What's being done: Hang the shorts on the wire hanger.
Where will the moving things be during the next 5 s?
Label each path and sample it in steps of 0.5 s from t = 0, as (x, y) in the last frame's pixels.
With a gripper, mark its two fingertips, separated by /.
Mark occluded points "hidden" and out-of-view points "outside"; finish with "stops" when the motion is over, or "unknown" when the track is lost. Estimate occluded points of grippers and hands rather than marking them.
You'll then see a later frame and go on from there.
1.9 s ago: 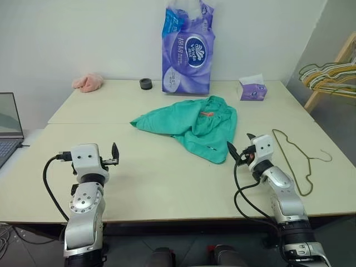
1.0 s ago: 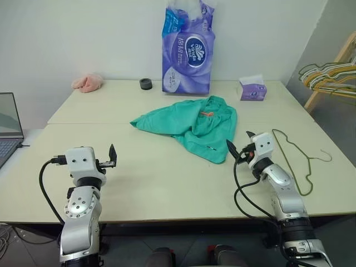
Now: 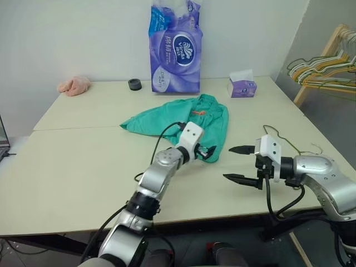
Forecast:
green shorts: (185, 124) (181, 124) (180, 124) (188, 124) (182, 124) (178, 124) (176, 123) (173, 151) (169, 156) (166, 159) (166, 160)
olive green wire hanger: (290, 156) (288, 154) (286, 154) (294, 157) (288, 155) (284, 153) (284, 153) (281, 152) (284, 153) stops
left gripper: (216, 146)/(195, 136) (214, 156)/(195, 144) (199, 146)/(196, 144) (174, 155)/(171, 152) (213, 151)/(196, 142) (216, 150)/(200, 140) (204, 150)/(198, 146) (173, 197)/(170, 193) (147, 191)/(144, 187) (135, 194)/(132, 190) (135, 195)/(131, 192)
right gripper: (223, 175)/(229, 150) (234, 157)/(243, 134) (231, 152)/(241, 129) (220, 152)/(227, 128) (233, 164)/(238, 140) (235, 167)/(241, 143) (233, 166)/(239, 141) (225, 159)/(232, 134) (215, 166)/(220, 142) (206, 165)/(210, 141) (212, 180)/(206, 154)

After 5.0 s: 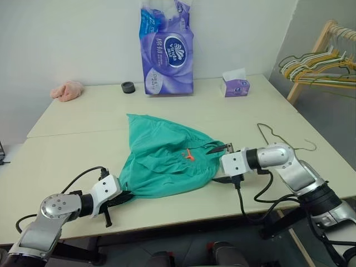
green shorts: (166, 160) (168, 159) (171, 162) (174, 166) (174, 162) (168, 155) (161, 148) (161, 165) (163, 171) (165, 171) (157, 174)
olive green wire hanger: (285, 154) (286, 154) (284, 151) (282, 148) (283, 149) (281, 148) (279, 147) (285, 151) (287, 152) (290, 154) (278, 148)
left gripper: (135, 195)/(131, 192) (136, 194)/(133, 191) (136, 189)/(133, 184) (136, 184)/(133, 178) (133, 179)/(131, 175) (120, 184)/(118, 181) (108, 190)/(106, 186) (116, 213)/(113, 208) (128, 211)/(131, 181) (172, 152)/(160, 131) (177, 160)/(170, 134)
right gripper: (212, 180)/(206, 154) (202, 169)/(200, 166) (215, 168)/(213, 160) (227, 168)/(227, 154) (217, 161)/(218, 149) (207, 164)/(207, 155) (197, 166)/(196, 160) (208, 186)/(206, 179) (217, 205)/(205, 173) (234, 136)/(249, 119) (271, 149)/(285, 145)

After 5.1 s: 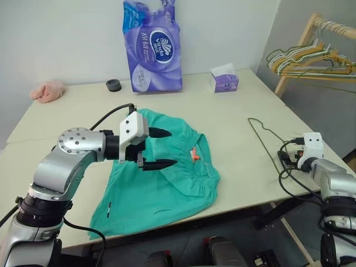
olive green wire hanger: (275, 147) (255, 141) (231, 133) (206, 125) (186, 127) (180, 127) (179, 129) (189, 146) (191, 152) (193, 143) (214, 157)
left gripper: (178, 161)/(172, 135) (170, 154)/(164, 131) (162, 146)/(153, 127) (153, 137)/(143, 122) (155, 161)/(150, 144) (156, 161)/(154, 154) (156, 158)/(154, 155) (158, 164)/(156, 161) (158, 166)/(157, 163) (163, 150)/(160, 141) (123, 162)/(117, 154)
right gripper: (278, 152)/(293, 150) (262, 140)/(269, 139) (240, 128)/(244, 126) (218, 116)/(219, 113) (198, 116)/(198, 113) (194, 119)/(195, 114) (202, 134)/(203, 121) (216, 158)/(216, 134) (213, 163)/(214, 154) (211, 163)/(212, 159) (239, 184)/(240, 181)

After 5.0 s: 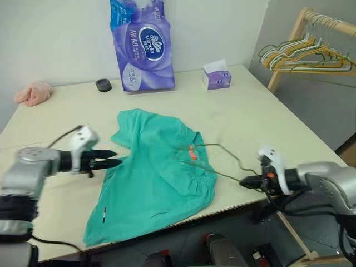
green shorts: (151, 176) (156, 175) (157, 174) (156, 174) (154, 170) (152, 163) (150, 165) (146, 172) (146, 170) (146, 170) (145, 175)
olive green wire hanger: (214, 157) (212, 146) (241, 143) (232, 149) (214, 136) (192, 117) (177, 116) (163, 136) (172, 123) (167, 128) (161, 136)
left gripper: (123, 162)/(117, 154) (130, 153)/(125, 146) (127, 154)/(122, 147) (138, 158)/(134, 149) (134, 139)/(128, 130) (125, 115)/(116, 106) (129, 112)/(118, 93) (136, 128)/(134, 105) (138, 112)/(129, 89) (129, 127)/(125, 105) (134, 146)/(137, 124)
right gripper: (239, 184)/(240, 181) (232, 172)/(233, 170) (255, 170)/(256, 168) (246, 178)/(247, 175) (229, 165)/(230, 162) (208, 147)/(210, 145) (202, 145)/(203, 142) (197, 152)/(199, 150) (203, 149)/(204, 146) (200, 150)/(201, 147) (197, 154)/(199, 151)

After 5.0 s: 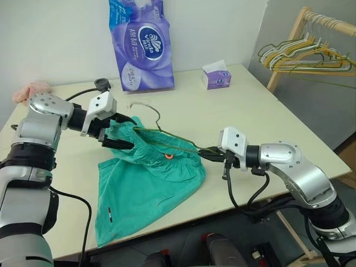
green shorts: (145, 175) (146, 175) (149, 175) (147, 176) (147, 176) (156, 166) (168, 167) (174, 170) (173, 174) stops
olive green wire hanger: (161, 136) (163, 132) (169, 129) (165, 118) (164, 118) (161, 110) (166, 112) (170, 117) (163, 128) (165, 127) (166, 135)
left gripper: (134, 146)/(137, 124) (136, 145)/(137, 136) (142, 146)/(141, 142) (140, 144)/(139, 140) (140, 143)/(139, 139) (139, 136)/(137, 132) (141, 140)/(139, 137) (143, 145)/(141, 142) (134, 146)/(132, 143) (137, 144)/(134, 142) (137, 151)/(135, 148)
right gripper: (197, 154)/(199, 151) (198, 150)/(200, 147) (209, 155)/(212, 142) (211, 177)/(219, 155) (189, 180)/(202, 165) (204, 154)/(207, 151) (222, 152)/(225, 149) (229, 150)/(232, 147) (228, 151)/(230, 149) (226, 157)/(228, 155) (226, 153)/(228, 150)

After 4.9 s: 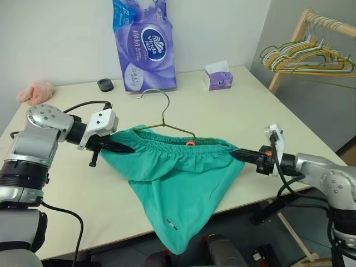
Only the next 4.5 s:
green shorts: (174, 176) (173, 177) (174, 178) (182, 180) (182, 180) (180, 179) (181, 180) stops
olive green wire hanger: (165, 135) (173, 136) (178, 143) (183, 146) (183, 148) (180, 150) (182, 152) (186, 154) (187, 155) (189, 155)
left gripper: (135, 151)/(133, 149) (145, 150)/(143, 147) (150, 156)/(148, 154) (156, 159)/(154, 156) (156, 160)/(154, 157) (151, 160)/(149, 157) (154, 161)/(152, 159) (158, 163)/(156, 160) (160, 164)/(157, 162) (161, 165)/(158, 162)
right gripper: (230, 154)/(231, 151) (211, 147)/(215, 144) (209, 149)/(215, 136) (222, 155)/(230, 134) (226, 169)/(234, 148) (227, 161)/(232, 153) (226, 162)/(229, 151) (224, 166)/(226, 147) (217, 172)/(220, 153) (213, 169)/(215, 159)

